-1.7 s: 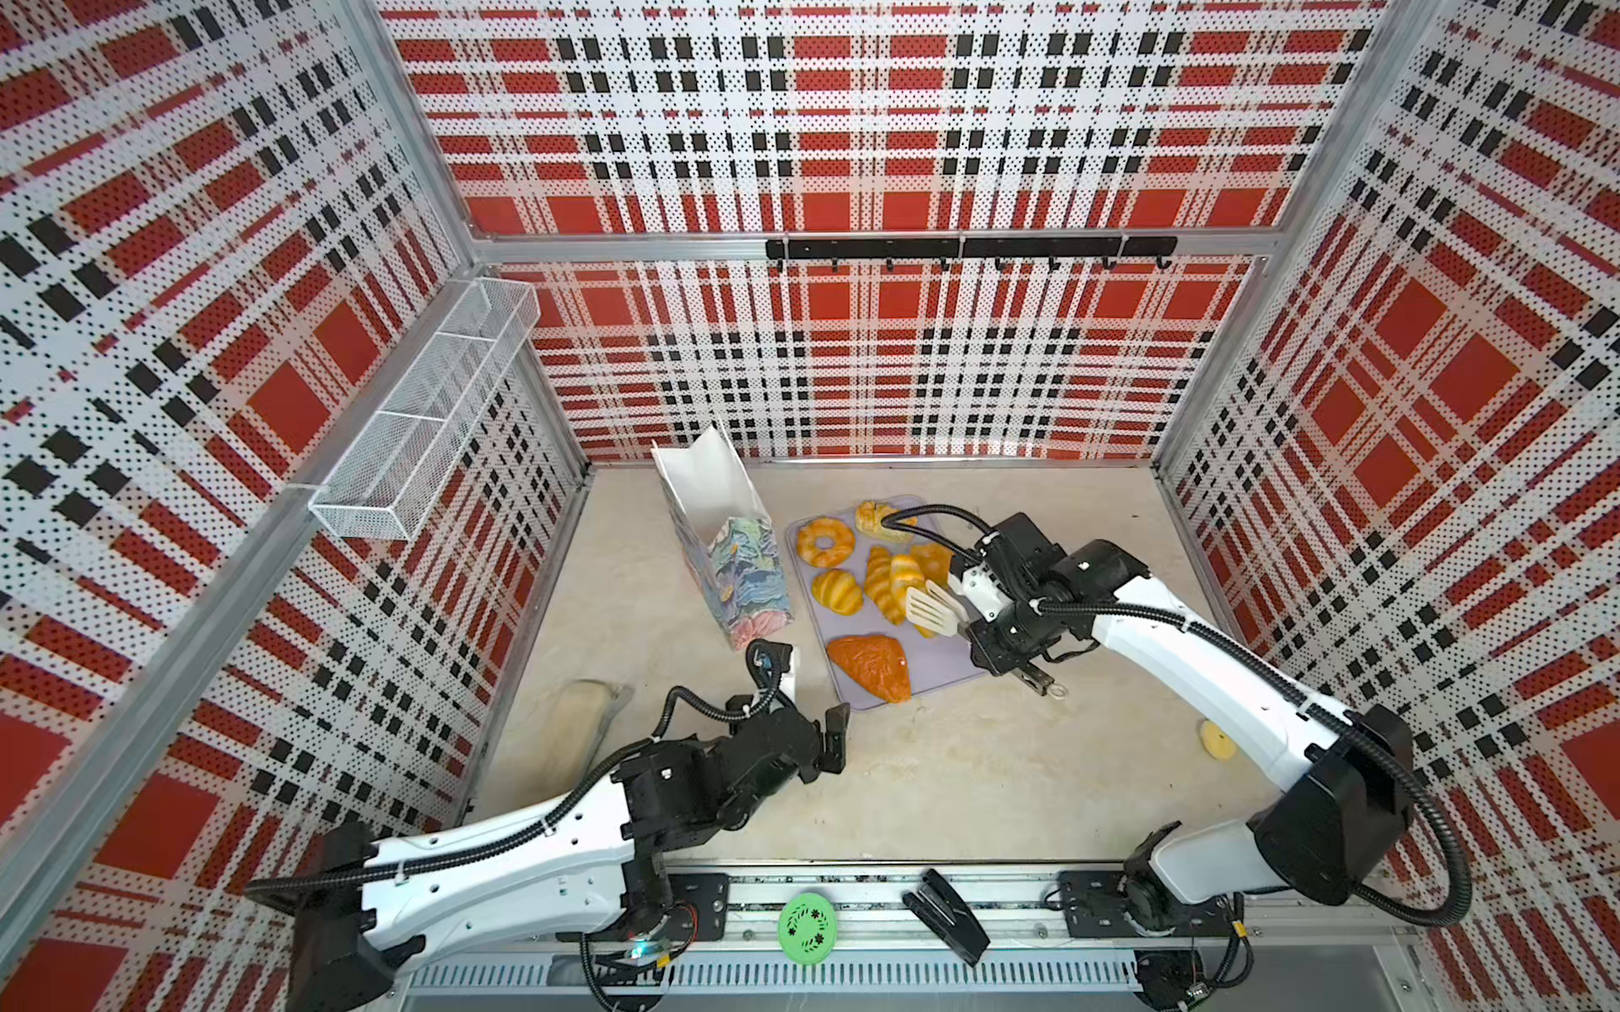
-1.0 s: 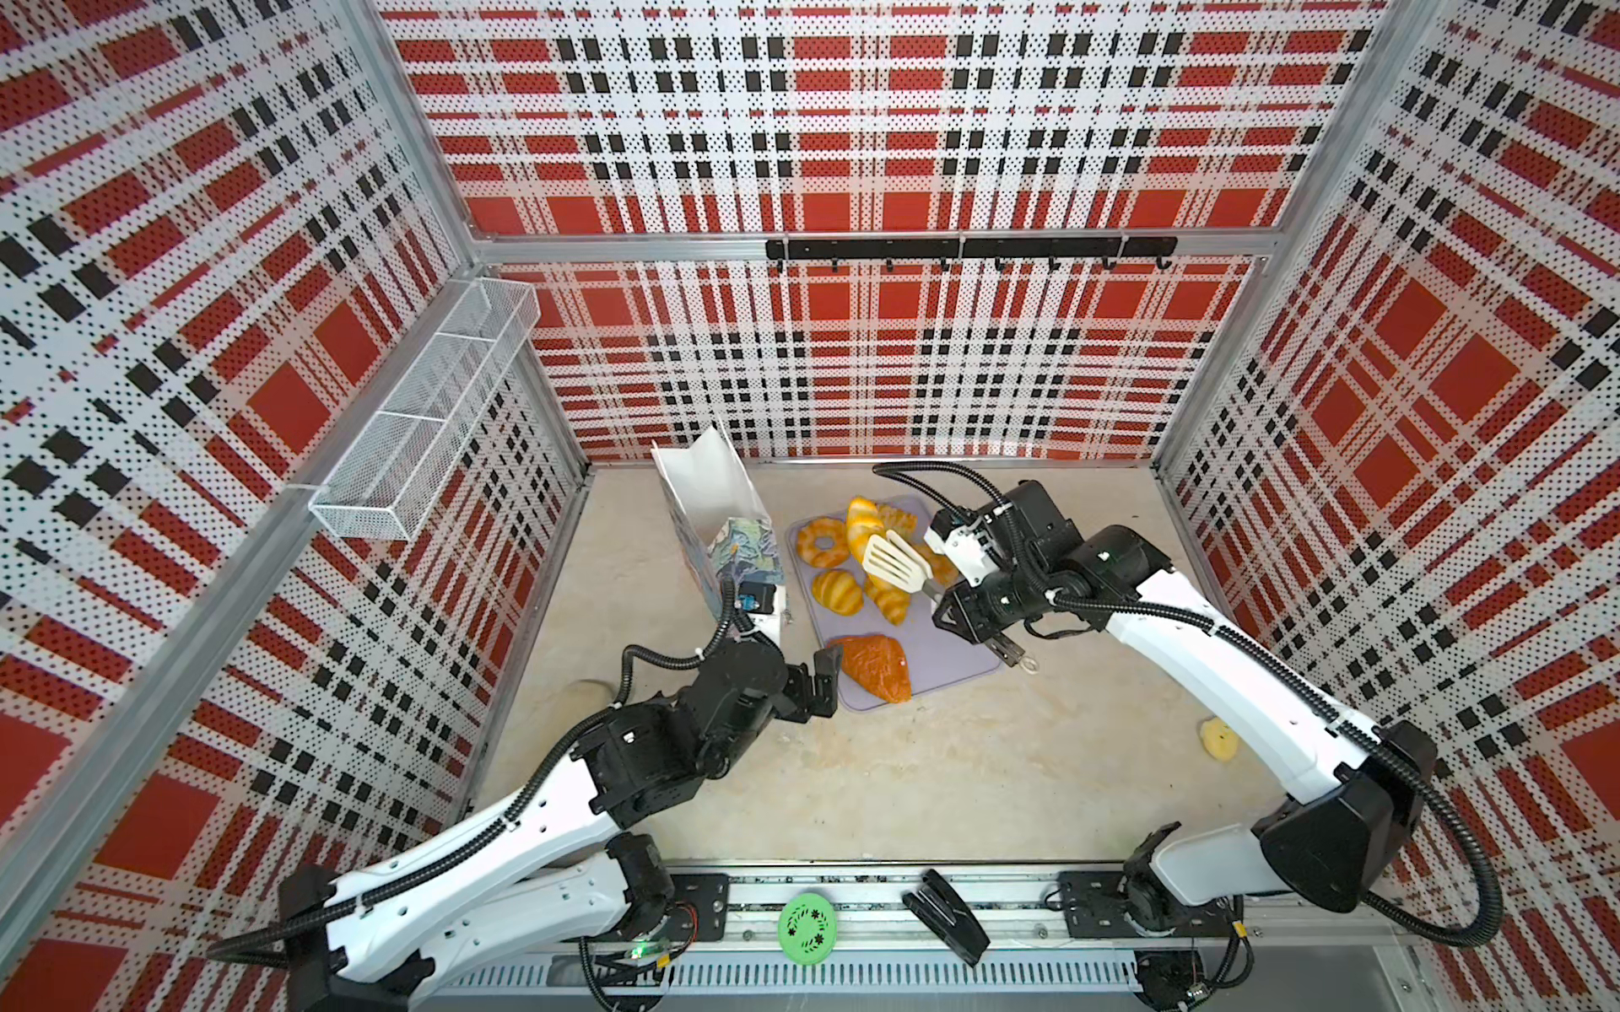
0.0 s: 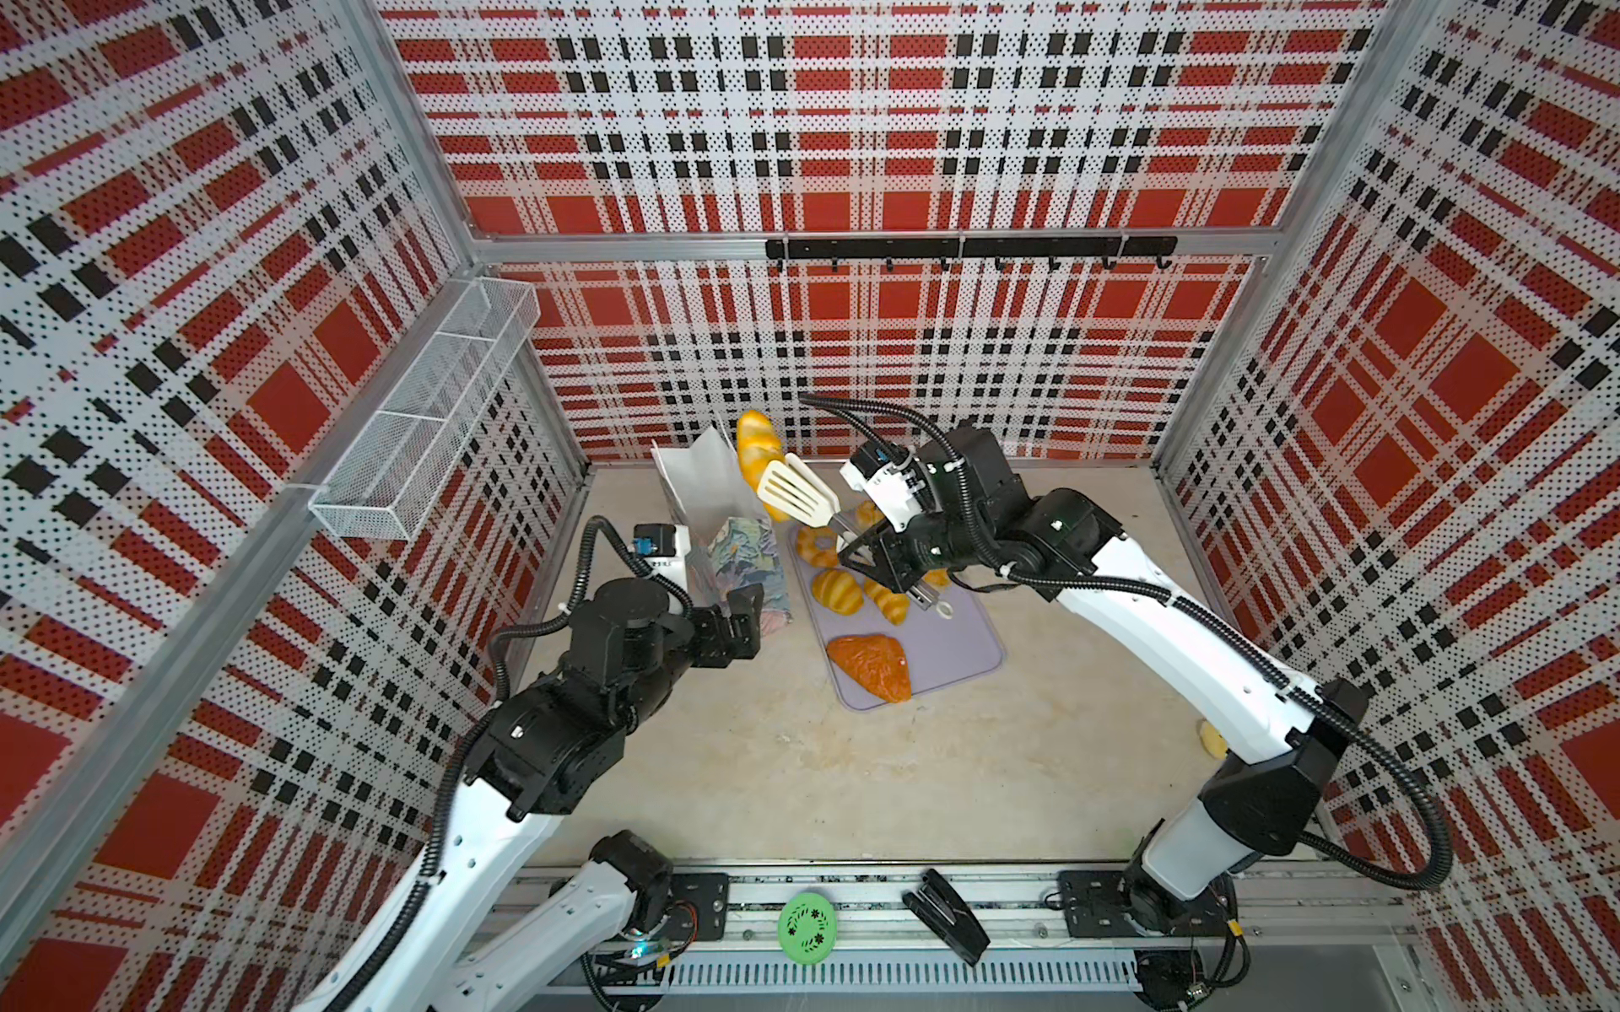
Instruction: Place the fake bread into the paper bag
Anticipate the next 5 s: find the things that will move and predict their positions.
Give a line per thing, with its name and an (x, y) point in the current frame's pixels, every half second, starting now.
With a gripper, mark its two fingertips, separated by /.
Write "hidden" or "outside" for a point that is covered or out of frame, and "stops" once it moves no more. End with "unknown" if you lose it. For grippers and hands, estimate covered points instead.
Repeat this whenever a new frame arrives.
yellow oblong bread loaf: (759, 450) (716, 445) (697, 444) hidden hidden hidden hidden hidden hidden hidden hidden
robot's left gripper: (686, 590)/(758, 590) (643, 594)/(712, 581) (646, 599)/(713, 585) (646, 604)/(714, 590) (646, 606)/(713, 591) (663, 626)/(733, 617) (693, 651)/(763, 649) (730, 691)/(798, 691) (752, 716)/(818, 714) (764, 731)/(828, 730) (765, 732)/(830, 732)
robot's right gripper: (840, 562)/(850, 554) (791, 549)/(801, 540) (778, 541)/(789, 532) (777, 541)/(794, 528) (777, 545)/(801, 525) (814, 546)/(838, 523) (892, 617)/(915, 594) (943, 691)/(965, 672) (950, 741)/(974, 721) (943, 746)/(968, 727) (927, 733)/(954, 713)

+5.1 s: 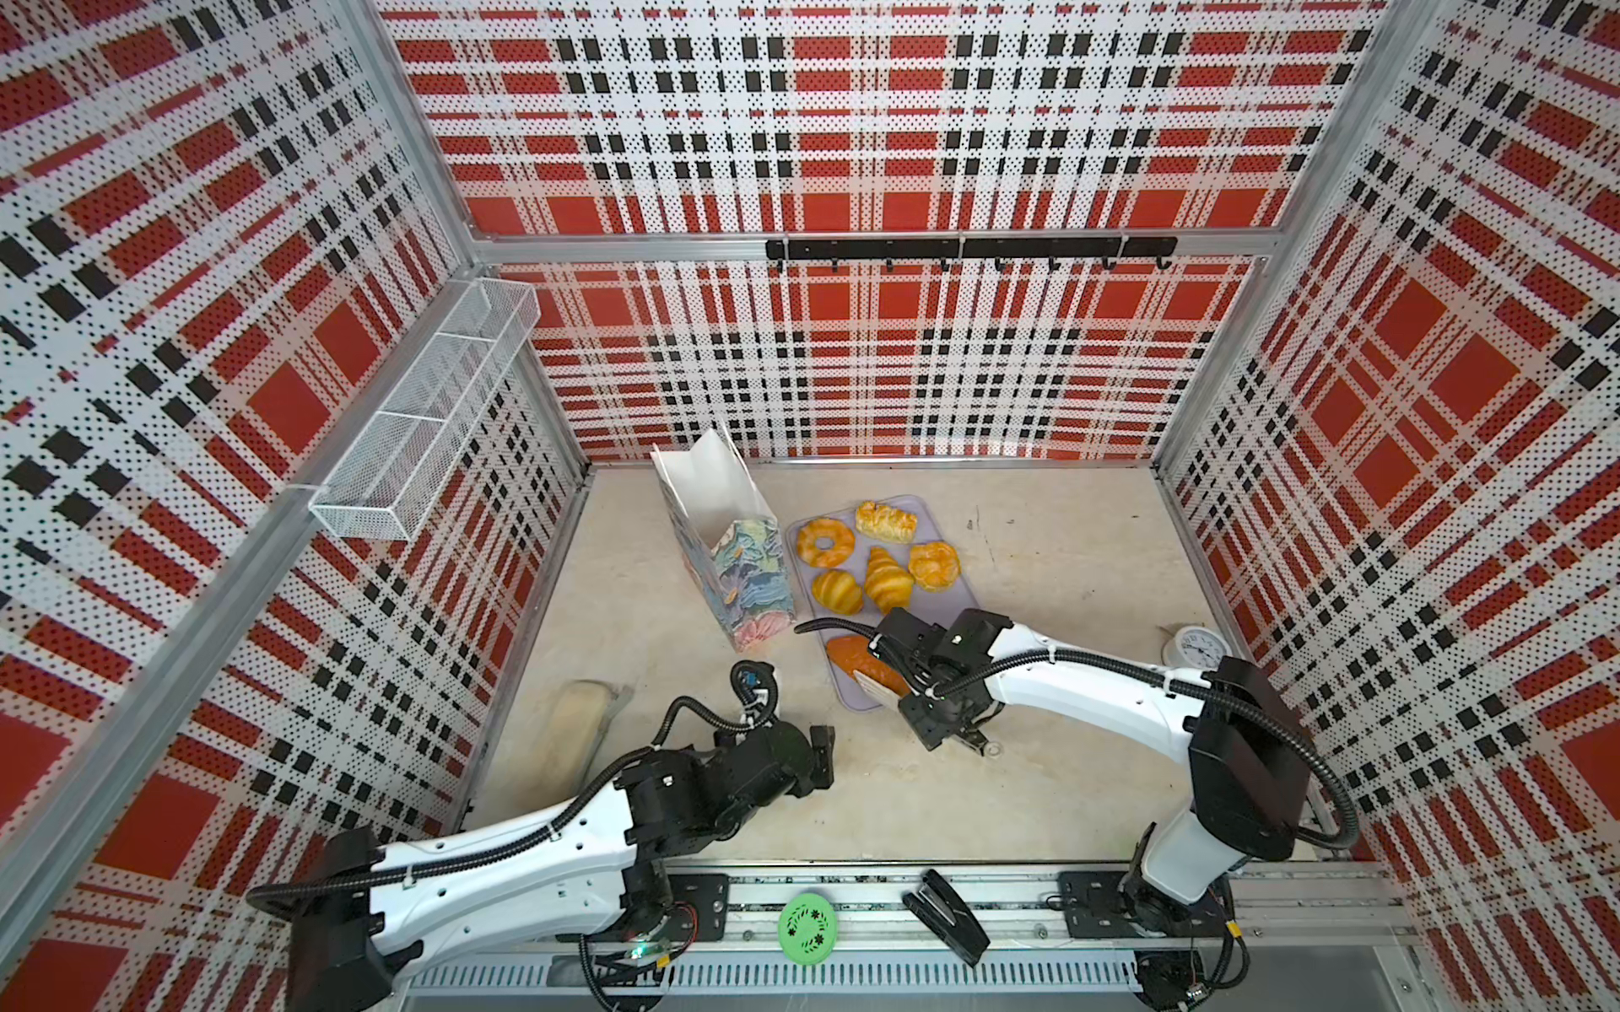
orange triangular pastry: (868, 663) (863, 660) (863, 660) (861, 658) (869, 644) (867, 620) (859, 584) (848, 544) (833, 502) (800, 464) (740, 449)
robot's left gripper: (766, 733)/(831, 733) (769, 734)/(834, 735) (768, 728)/(833, 729) (763, 720)/(829, 721) (757, 709)/(823, 711) (754, 691)/(822, 695) (757, 658)/(825, 667) (743, 626)/(812, 636) (711, 608)/(781, 614) (675, 588)/(747, 588) (642, 587)/(712, 579)
robot's right gripper: (924, 732)/(951, 711) (927, 730)/(945, 715) (928, 727)/(943, 714) (928, 716)/(941, 706) (937, 707)/(948, 699) (937, 695)/(947, 688) (935, 668)/(945, 662) (924, 633)/(934, 628) (911, 596)/(921, 591) (878, 564)/(888, 559) (819, 553)/(829, 547)

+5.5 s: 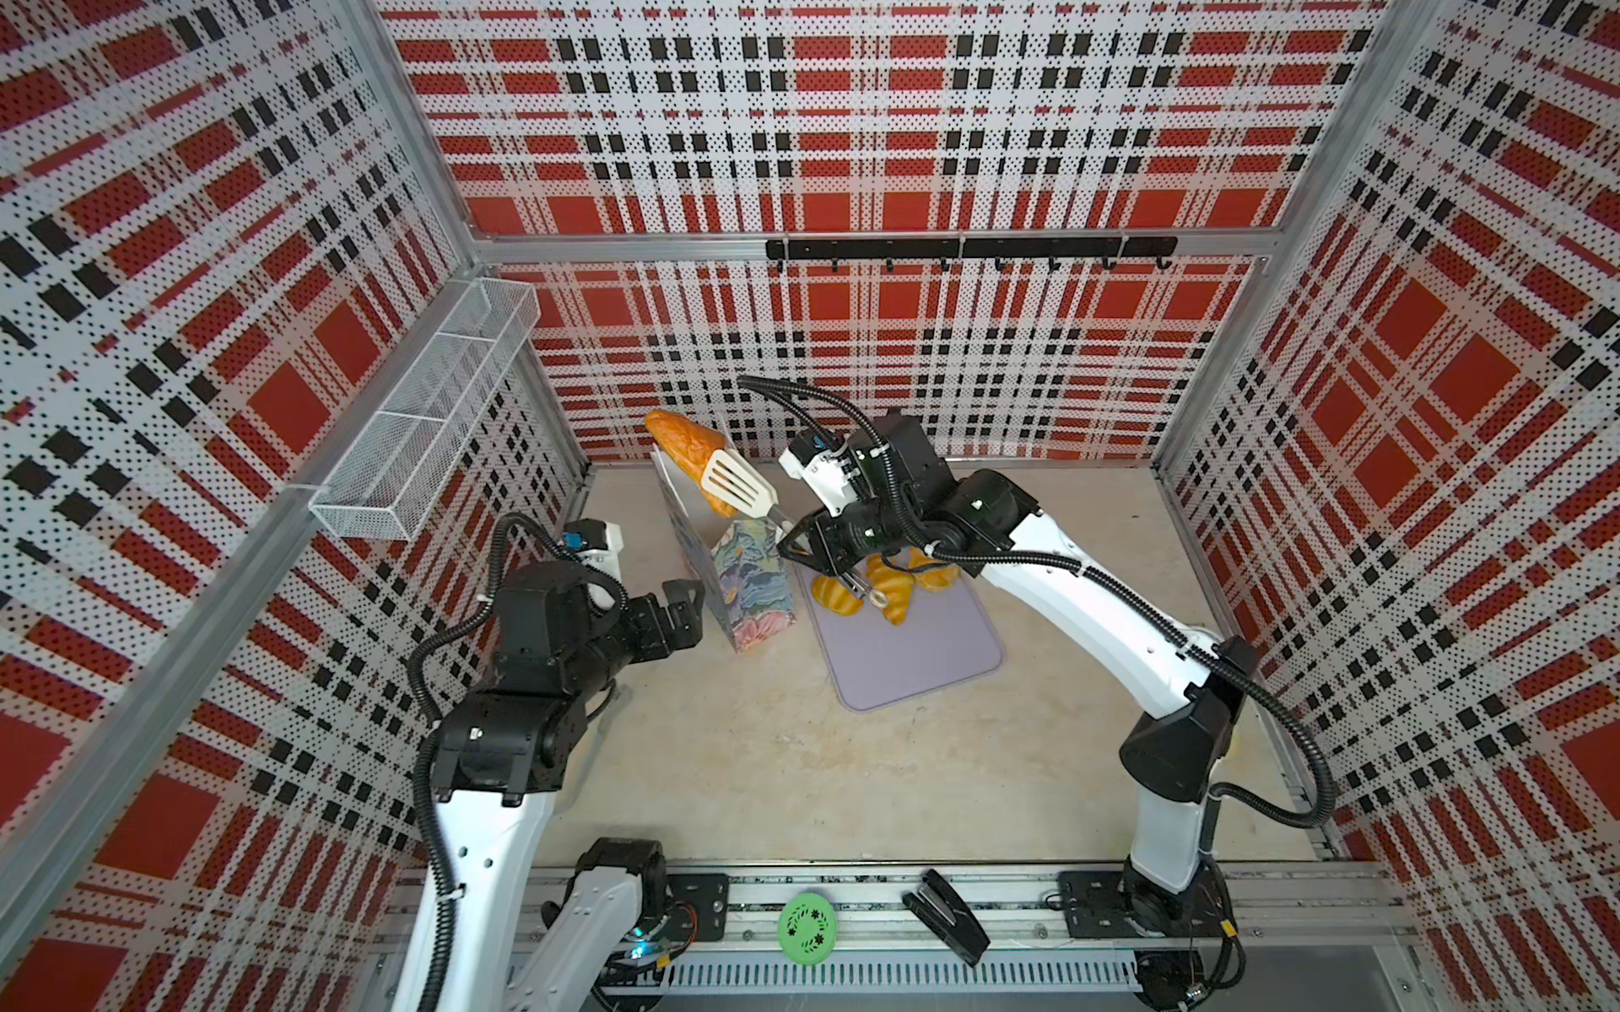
orange triangular pastry: (694, 455) (696, 458) (699, 450) (686, 491) (729, 524) stops
robot's left gripper: (631, 601)/(700, 589) (631, 609)/(701, 598) (636, 613)/(705, 602) (638, 617)/(706, 605) (645, 620)/(714, 610) (671, 635)/(743, 630) (697, 641)/(771, 640) (735, 644)/(809, 647) (780, 648)/(852, 654) (798, 660)/(868, 665) (793, 677)/(862, 678)
robot's right gripper: (780, 552)/(789, 547) (770, 551)/(779, 548) (763, 542)/(777, 538) (762, 546)/(783, 540) (773, 541)/(796, 532) (817, 535)/(841, 522) (887, 558)/(913, 546) (942, 579)/(968, 570) (974, 598)/(1001, 591) (984, 627)/(1011, 620) (972, 644)/(997, 637)

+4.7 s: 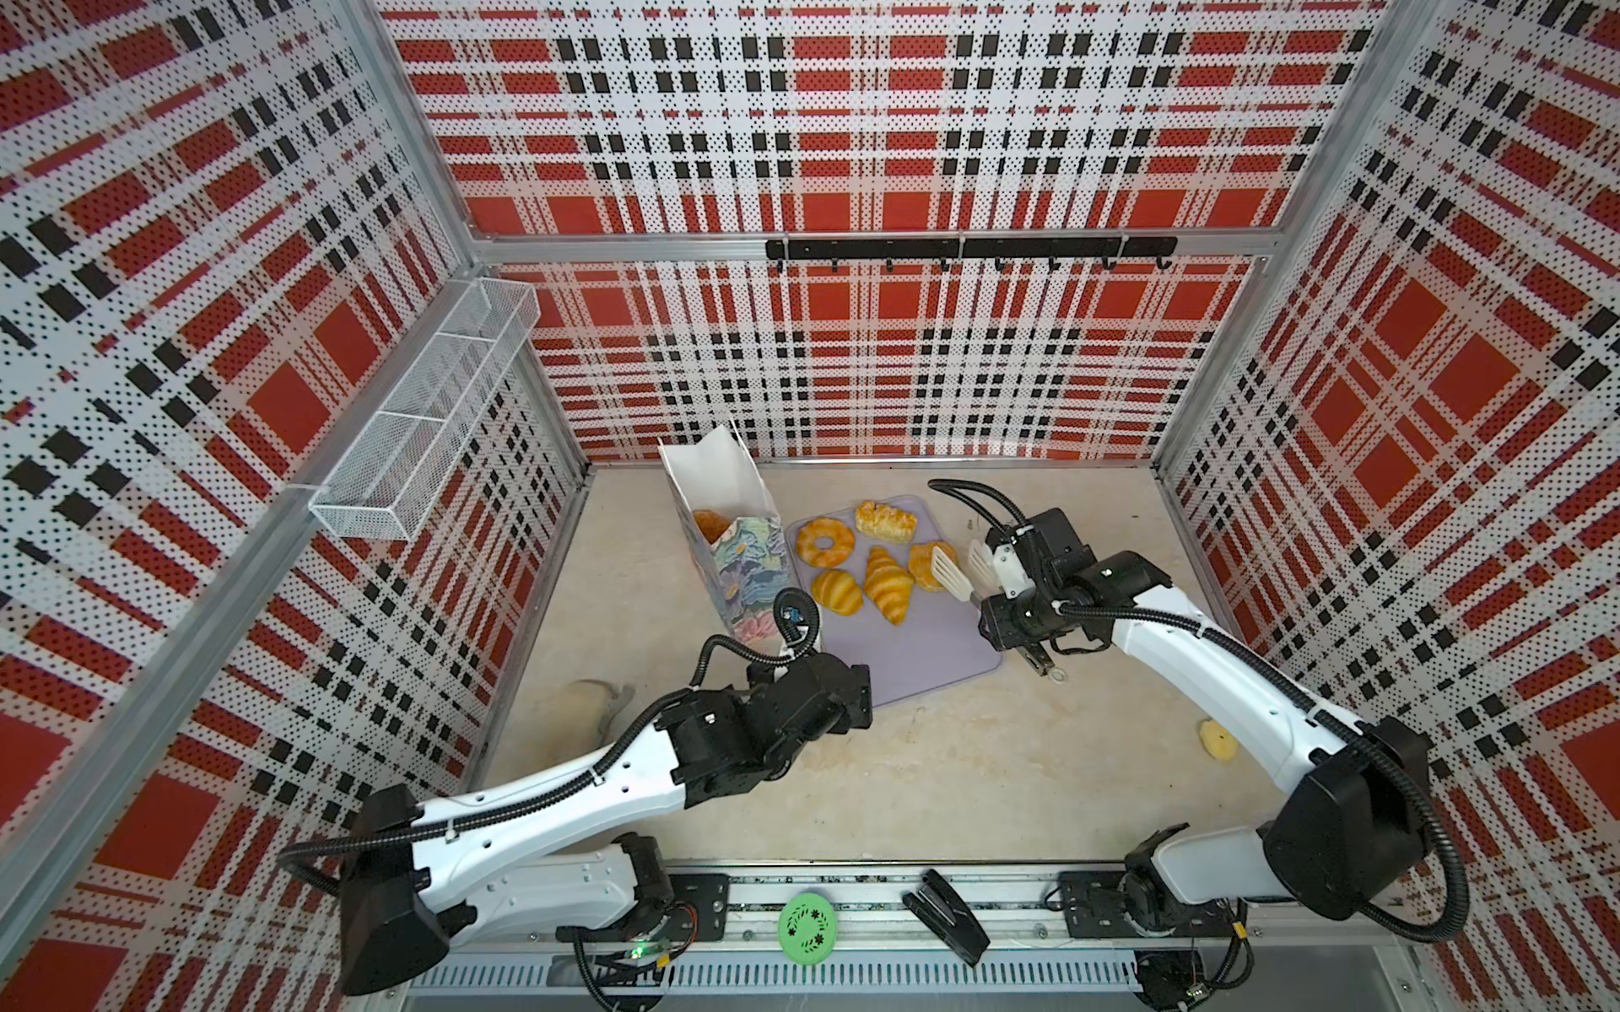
striped croissant: (888, 584) (888, 584) (888, 584) (888, 584) (892, 596) (904, 616) (909, 622) (906, 620) (903, 616) (899, 613) (894, 603)
robot's left gripper: (795, 668)/(865, 671) (790, 681)/(859, 682) (772, 696)/(840, 692) (770, 697)/(838, 694) (765, 697)/(834, 694) (767, 699)/(835, 696) (769, 700)/(838, 698) (771, 701)/(840, 701) (789, 711)/(858, 715) stops
robot's right gripper: (981, 630)/(1008, 623) (960, 651)/(984, 643) (941, 663)/(968, 654) (926, 653)/(948, 646) (936, 662)/(950, 656) (970, 696)/(988, 685) (960, 700)/(990, 684) (951, 694)/(980, 679) (945, 686)/(973, 671) (949, 680)/(968, 669) (954, 664)/(972, 656)

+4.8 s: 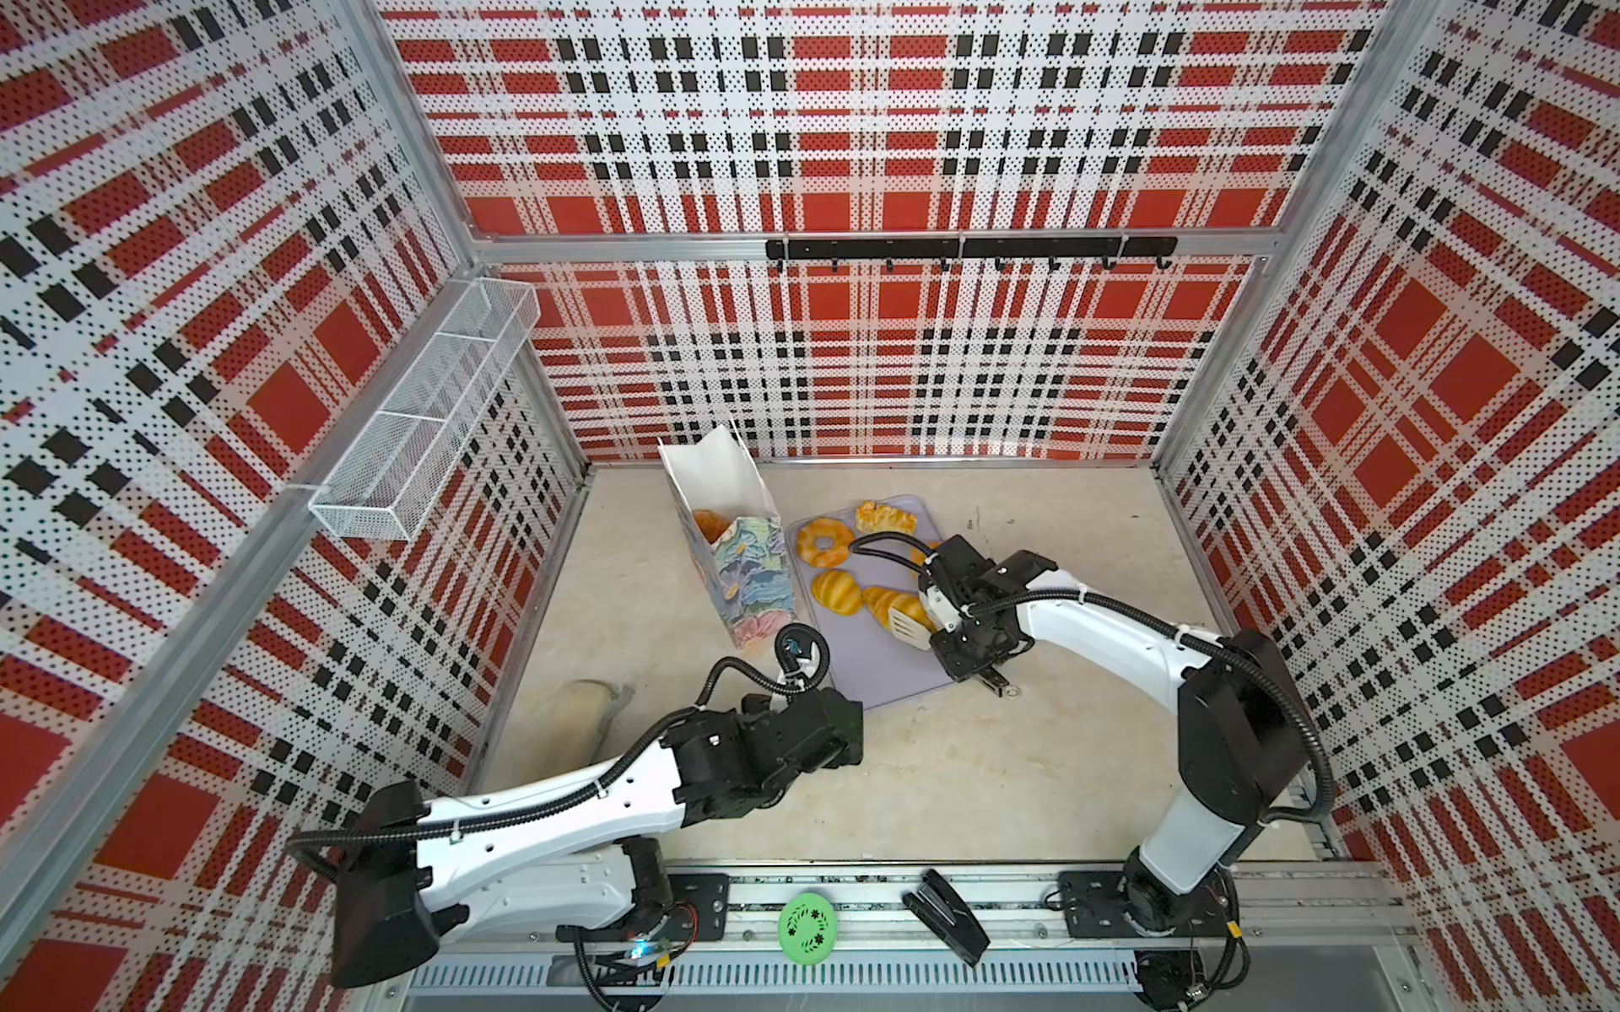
striped croissant: (896, 610) (892, 592) (887, 574) (880, 552) (866, 516) (833, 470) (783, 455) (730, 448) (710, 447) (712, 449) (714, 461)
robot's left gripper: (787, 704)/(856, 710) (780, 697)/(850, 707) (774, 668)/(843, 680) (760, 645)/(830, 659) (730, 613)/(803, 624) (691, 588)/(767, 595) (666, 588)/(741, 589) (640, 591)/(714, 585) (646, 602)/(718, 596) stops
robot's right gripper: (949, 671)/(968, 661) (959, 661)/(977, 653) (950, 650)/(966, 643) (941, 637)/(957, 630) (925, 610)/(940, 604) (897, 575)/(912, 569) (833, 551)/(847, 543) (784, 545)/(798, 537) (771, 539)/(785, 532) stops

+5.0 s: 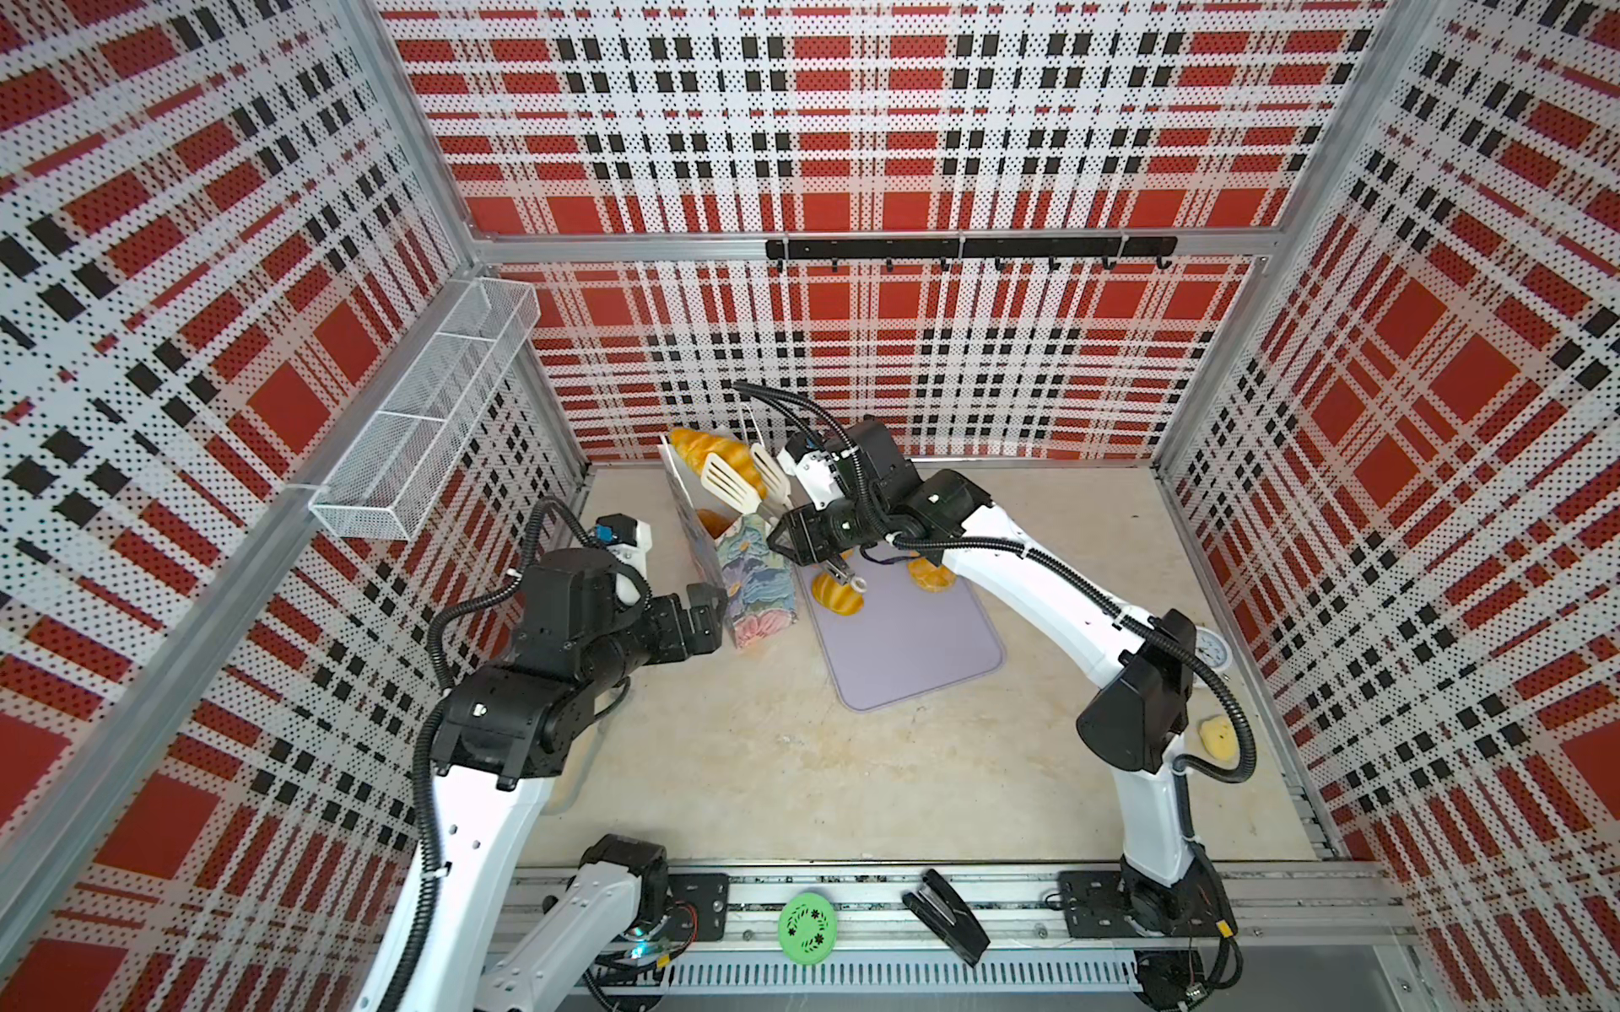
striped croissant: (714, 460) (716, 519) stops
robot's left gripper: (653, 607)/(723, 598) (654, 607)/(724, 599) (655, 611)/(727, 601) (684, 634)/(757, 629) (721, 653)/(790, 650) (748, 690)/(815, 686) (768, 701)/(834, 699) (752, 693)/(818, 685) stops
robot's right gripper: (768, 545)/(794, 534) (764, 536)/(792, 524) (799, 515)/(829, 498) (873, 563)/(903, 546) (915, 619)/(943, 603) (917, 651)/(945, 634) (909, 662)/(936, 646) (888, 656)/(914, 638) (876, 647)/(899, 628) (878, 644)/(896, 626) (894, 654)/(909, 639)

